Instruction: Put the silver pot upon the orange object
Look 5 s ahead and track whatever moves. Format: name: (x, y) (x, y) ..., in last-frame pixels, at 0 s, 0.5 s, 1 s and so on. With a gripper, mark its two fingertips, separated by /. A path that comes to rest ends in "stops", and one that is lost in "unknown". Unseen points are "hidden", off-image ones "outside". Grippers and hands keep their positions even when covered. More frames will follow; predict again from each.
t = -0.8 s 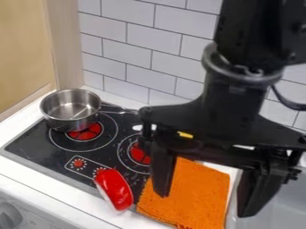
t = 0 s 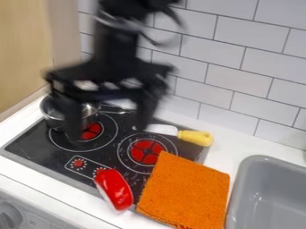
silver pot: (73, 110) (73, 110) (73, 110) (73, 110) (74, 107) (75, 105) (74, 91) (79, 77) (129, 98) (171, 153) (179, 182)
black robot gripper: (74, 141)/(141, 130) (31, 116)/(79, 101) (22, 111)/(62, 97) (29, 126)/(63, 113) (38, 124)/(59, 115) (47, 122)/(55, 117) (44, 106)/(51, 102) (44, 91)/(53, 86) (85, 106)/(95, 102) (122, 151)/(134, 149) (133, 180)/(144, 176)

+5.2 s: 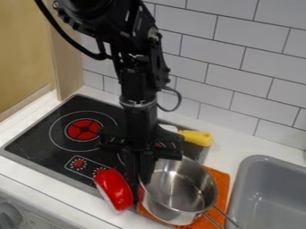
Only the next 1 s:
black robot gripper: (135, 190)/(146, 185) (134, 181)/(149, 177) (130, 143)/(167, 142)

